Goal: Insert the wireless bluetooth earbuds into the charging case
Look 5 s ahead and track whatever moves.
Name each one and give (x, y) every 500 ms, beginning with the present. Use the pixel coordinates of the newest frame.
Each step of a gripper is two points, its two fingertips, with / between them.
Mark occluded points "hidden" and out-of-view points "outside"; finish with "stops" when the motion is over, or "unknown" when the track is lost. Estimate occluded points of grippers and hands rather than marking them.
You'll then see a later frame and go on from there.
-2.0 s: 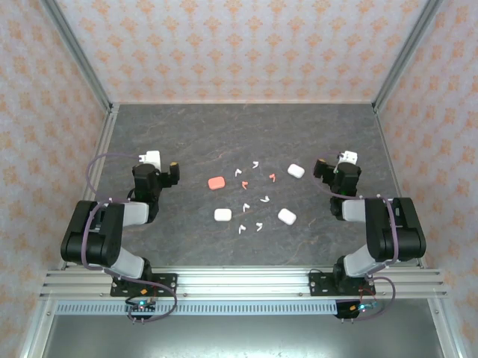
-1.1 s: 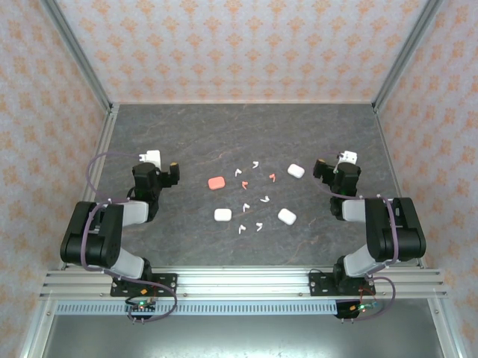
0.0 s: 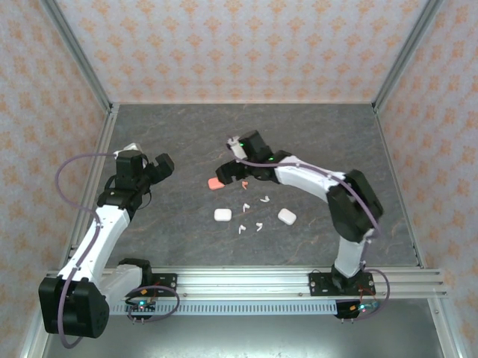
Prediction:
pink charging case: (217, 183) (217, 183) hidden hidden hidden (212, 184) (211, 185) (227, 166) (236, 157) (239, 155) (241, 154)
robot's left gripper: (142, 173)/(166, 160) (141, 177)/(165, 164) (140, 177)/(164, 164) (140, 177)/(164, 164) (139, 177)/(163, 164) (138, 179)/(162, 166) (137, 178)/(161, 165) (153, 157)/(174, 147) (204, 140)/(219, 142) (232, 156)/(244, 159) (240, 158)/(245, 160)
robot's right gripper: (220, 174)/(239, 164) (199, 181)/(215, 170) (205, 189)/(220, 177) (211, 195)/(223, 182) (212, 199)/(222, 184) (211, 196)/(220, 182) (213, 195)/(218, 187) (233, 173)/(239, 165) (246, 159)/(252, 149) (246, 163)/(251, 152) (246, 163)/(252, 152)

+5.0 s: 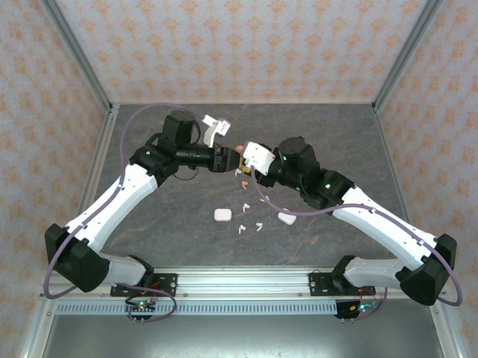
pink charging case: (241, 154) (242, 154) (234, 158) (229, 157) (228, 160) (227, 164) (226, 167) (225, 172) stops
robot's left gripper: (239, 158)/(245, 160) (241, 159)/(244, 160) (228, 161)/(231, 163) (226, 159)/(228, 162) (227, 159)/(229, 162) (231, 165)/(233, 169) (222, 172)/(225, 176) (222, 175)/(224, 179) stops
robot's right gripper: (246, 163)/(252, 152) (246, 171)/(255, 150) (254, 171)/(269, 148) (243, 166)/(255, 148) (239, 154)/(250, 138) (238, 146)/(250, 131) (257, 138)/(271, 129) (248, 173)/(256, 172) (236, 176)/(243, 174) (237, 181)/(244, 178) (238, 183)/(245, 181)

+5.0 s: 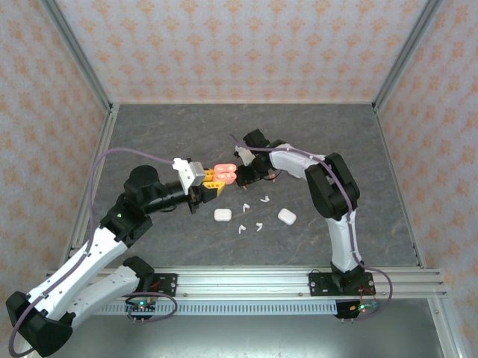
pink charging case: (225, 174) (225, 174) (225, 173) (231, 173) (236, 173) (237, 173) (237, 173) (237, 174) (236, 173) (234, 172) (232, 172)
pink earbud: (244, 185) hidden (244, 186) (253, 166) (248, 162) (237, 168) (234, 170) (232, 173) (232, 174) (230, 174) (228, 173)
robot's left gripper: (222, 177)/(224, 182) (222, 177)/(224, 182) (221, 177)/(224, 181) (227, 175)/(229, 179) (233, 176)/(235, 180) (234, 176)/(236, 180) (234, 176)/(236, 180) (234, 177)/(236, 181) (234, 177)/(235, 180) (231, 175)/(234, 179) (229, 175)/(231, 179)
robot's right gripper: (238, 183)/(245, 180) (240, 186)/(246, 184) (246, 185)/(249, 184) (260, 160)/(264, 158) (253, 161)/(256, 157) (238, 167)/(240, 163) (234, 170)/(236, 166) (232, 175)/(236, 167) (241, 157)/(251, 145) (264, 156)/(277, 154) (266, 172)/(276, 172)

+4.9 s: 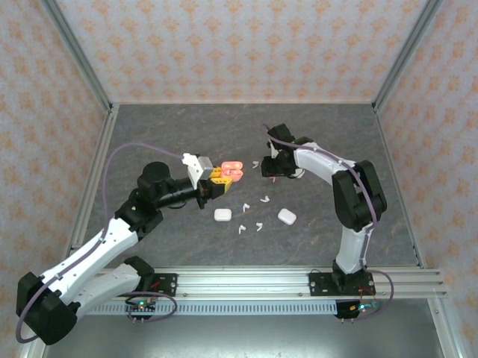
pink charging case: (232, 172) (232, 172) (231, 172) (231, 172) (232, 171) (238, 169) (244, 168) (245, 167) stops
pink earbud: (228, 173) (227, 174) (227, 175) (227, 175) (228, 172) (235, 170) (240, 169) (241, 167) stops
pink earbud: (273, 177) (273, 177) (274, 178) (276, 180) hidden hidden hidden hidden hidden hidden (248, 164)
robot's left gripper: (229, 175)/(231, 179) (228, 176)/(231, 179) (228, 176)/(230, 180) (228, 176)/(230, 180) (229, 174)/(231, 178) (237, 174)/(240, 176) (243, 173)/(245, 175) (244, 171)/(246, 173) stops
robot's right gripper: (266, 173)/(276, 172) (268, 173)/(276, 173) (269, 175)/(276, 174) (271, 176)/(277, 175) (274, 164)/(280, 164) (264, 145)/(269, 145) (248, 155)/(254, 154) (250, 157)/(256, 156) (250, 158)/(255, 157) (247, 160)/(255, 158) (259, 147)/(276, 144)

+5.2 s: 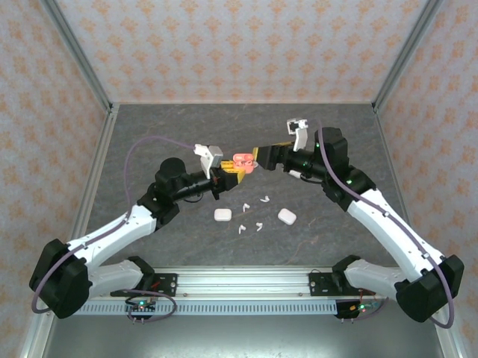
pink charging case: (243, 163) (242, 166) (242, 167) (241, 169) (237, 167) (230, 164) (223, 160) (219, 159) stops
robot's left gripper: (242, 167)/(244, 170) (241, 169)/(243, 172) (241, 170)/(243, 174) (241, 172)/(243, 176) (226, 161)/(229, 163) (216, 149)/(218, 149) (219, 161)/(222, 160) (212, 164)/(220, 161) (198, 157)/(212, 155) (160, 154)/(184, 153) (145, 157)/(172, 155)
robot's right gripper: (255, 151)/(271, 147) (240, 163)/(251, 159) (237, 164)/(246, 159) (244, 165)/(253, 157) (263, 154)/(283, 150) (276, 154)/(299, 158) (281, 156)/(304, 161) (282, 159)/(307, 163) (281, 168)/(308, 165) (273, 168)/(298, 157) (259, 175)/(277, 158)

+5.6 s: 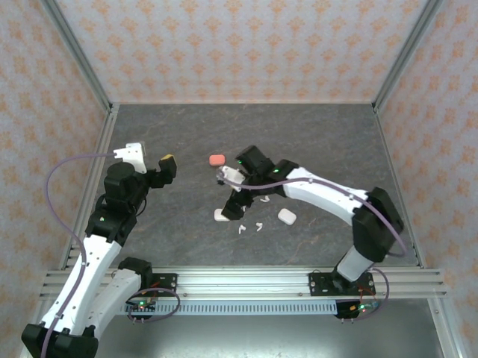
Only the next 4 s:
robot's left gripper: (139, 158)/(168, 156) (137, 160)/(167, 158) (137, 161)/(167, 159) (140, 161)/(170, 160) (179, 155)/(199, 162) (215, 164)/(227, 174) (227, 169)/(234, 174) (232, 172)/(234, 174) (232, 170)/(235, 174)
robot's right gripper: (224, 211)/(233, 188) (225, 226)/(229, 202) (227, 223)/(229, 207) (229, 217)/(230, 206) (238, 181)/(242, 169) (239, 178)/(243, 166) stops

